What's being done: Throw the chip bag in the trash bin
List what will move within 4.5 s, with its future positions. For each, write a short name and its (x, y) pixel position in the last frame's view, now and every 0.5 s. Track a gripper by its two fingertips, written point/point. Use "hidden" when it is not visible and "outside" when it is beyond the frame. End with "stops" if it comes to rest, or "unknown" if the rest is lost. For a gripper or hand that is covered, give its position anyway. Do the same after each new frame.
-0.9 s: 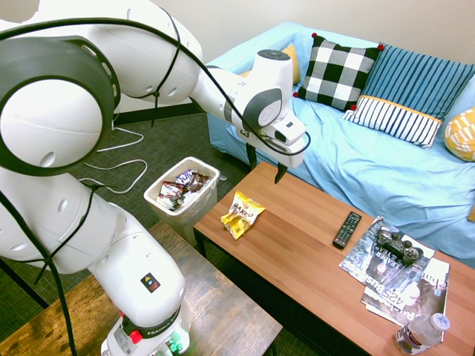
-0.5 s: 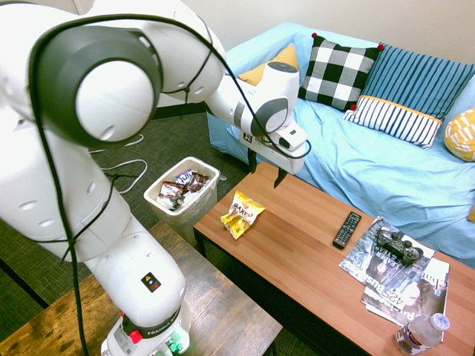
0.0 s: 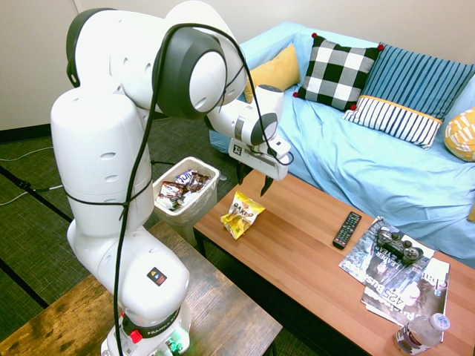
yellow chip bag: (242, 215) (242, 215) (242, 215) (242, 215) (243, 215) (241, 212) (232, 196) (205, 174) (193, 169) (189, 165)
gripper: (264, 193)/(245, 182) (252, 206)/(233, 197) (253, 211)/(235, 202) (253, 212)/(235, 203) (251, 208)/(239, 202) (249, 205)/(244, 203) (240, 188)/(240, 188) (213, 166)/(213, 166) (198, 159)/(198, 159) (193, 156)/(193, 156)

